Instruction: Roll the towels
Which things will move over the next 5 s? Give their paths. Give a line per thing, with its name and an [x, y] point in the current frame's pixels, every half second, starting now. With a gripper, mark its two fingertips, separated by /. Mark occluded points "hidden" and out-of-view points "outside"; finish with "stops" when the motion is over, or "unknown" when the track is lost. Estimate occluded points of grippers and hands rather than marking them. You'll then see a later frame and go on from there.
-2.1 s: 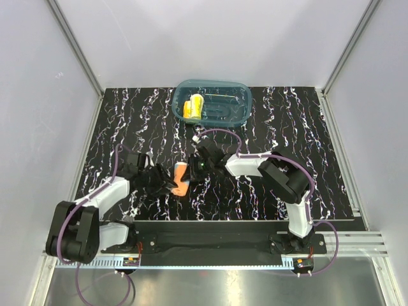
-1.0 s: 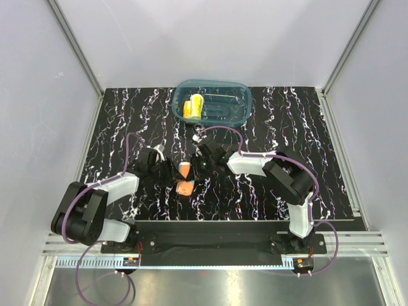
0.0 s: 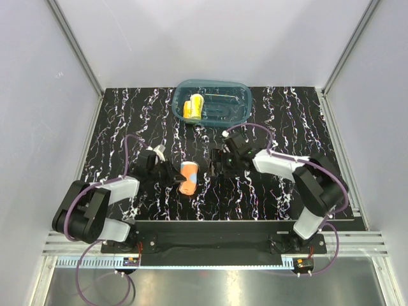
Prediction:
orange rolled towel: [189, 178] [191, 180] [194, 180] [194, 178] [209, 129] [214, 95] [217, 103] [218, 109] stops
robot's left gripper: [183, 180]/[185, 179] [187, 182]/[188, 181] [191, 183]/[192, 182] [185, 182]/[190, 177] [160, 164]/[170, 162] [149, 168]/[161, 167] stops
robot's right gripper: [208, 176]/[224, 176] [201, 179]/[214, 181] [193, 183]/[198, 184] [196, 180]/[196, 180] [211, 131]/[211, 131] [215, 97]/[215, 97] [217, 108]/[218, 109] [217, 113]/[221, 115] [219, 112]/[228, 114] [219, 112]/[229, 113] [213, 114]/[224, 114]

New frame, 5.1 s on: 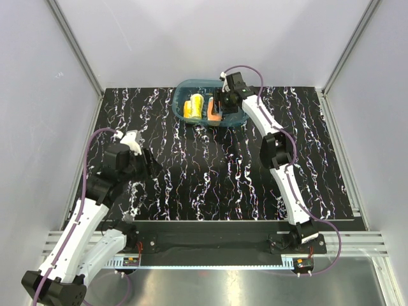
robot's left gripper: [149, 168]/[162, 167] [149, 168]/[162, 167] [149, 168]/[162, 167] [149, 168]/[161, 167] [149, 168]/[161, 167] [148, 167]/[160, 166] [140, 161]/[153, 160] [123, 161]/[144, 157] [122, 157]/[142, 154] [118, 153]/[139, 149] [118, 153]/[139, 149]
robot's right gripper: [213, 114]/[224, 113] [216, 115]/[228, 113] [216, 115]/[228, 112] [217, 106]/[229, 104] [221, 111]/[232, 109] [226, 121]/[240, 117] [237, 140]/[254, 135] [242, 149]/[261, 144] [244, 152]/[264, 149] [245, 153]/[266, 153] [251, 153]/[272, 151]

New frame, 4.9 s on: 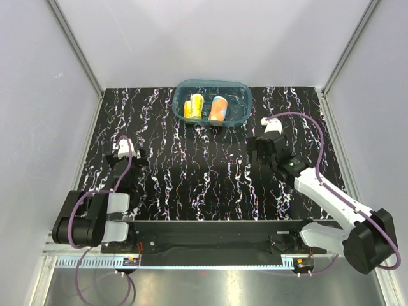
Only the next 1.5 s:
robot's right gripper: [249, 153]/[271, 151] [278, 146]/[299, 150] [284, 141]/[303, 145] [282, 141]/[302, 145]

